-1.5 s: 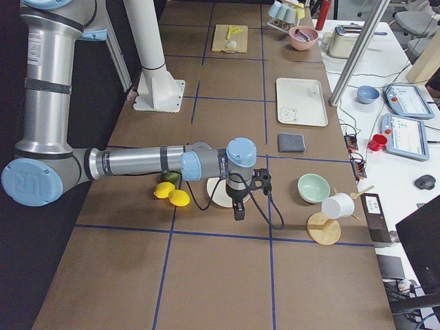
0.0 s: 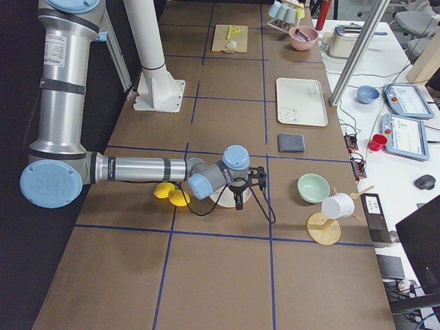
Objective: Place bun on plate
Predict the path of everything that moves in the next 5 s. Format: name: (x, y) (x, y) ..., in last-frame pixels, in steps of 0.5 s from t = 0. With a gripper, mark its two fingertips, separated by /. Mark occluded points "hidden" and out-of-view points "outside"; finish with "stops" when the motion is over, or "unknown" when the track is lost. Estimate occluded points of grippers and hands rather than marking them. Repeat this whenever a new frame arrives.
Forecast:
round cream plate: (228, 191) (229, 190) (229, 189) (230, 184) (235, 168) (241, 152) (248, 121) (248, 105) (244, 99) (240, 94) (239, 94)
robot's right gripper: (238, 186)/(239, 206) (232, 192)/(233, 211) (229, 199)/(230, 216) (227, 202)/(227, 213) (228, 203)/(228, 204) (240, 178)/(240, 179) (252, 134)/(252, 135) (244, 106)/(244, 107) (238, 103)/(237, 104) (236, 104)/(235, 108) (246, 101)/(243, 114)

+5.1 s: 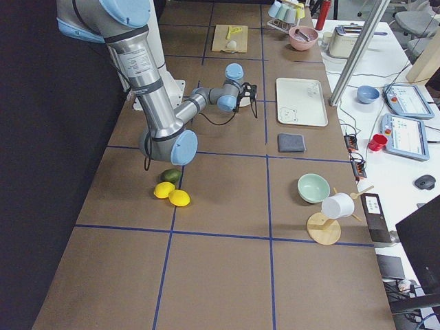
robot's left gripper: outside outside outside outside outside outside/(247, 3) (246, 18)/(243, 23) (238, 35)/(235, 41) (235, 41)/(232, 47) (234, 44)/(233, 46) (238, 45)/(238, 47)
robot's right gripper: (250, 102)/(247, 115) (271, 113)/(271, 128) (282, 147)/(288, 164) (260, 200)/(266, 223) (238, 213)/(241, 238) (237, 211)/(240, 236) (233, 209)/(236, 234) stops

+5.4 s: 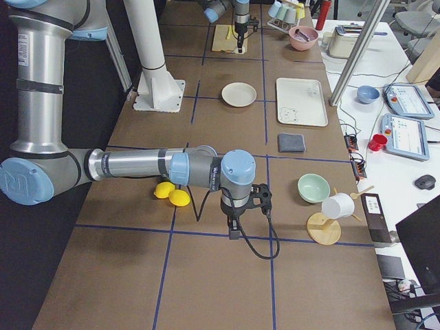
small white bun: (239, 50) (241, 80) (240, 89) (239, 96) stops
robot's left gripper: (243, 57)/(243, 59) (244, 85)/(244, 87) (241, 93)/(242, 98) (244, 80)/(245, 89) (250, 41)/(247, 48) (256, 5)/(252, 11) outside outside/(247, 1) stops

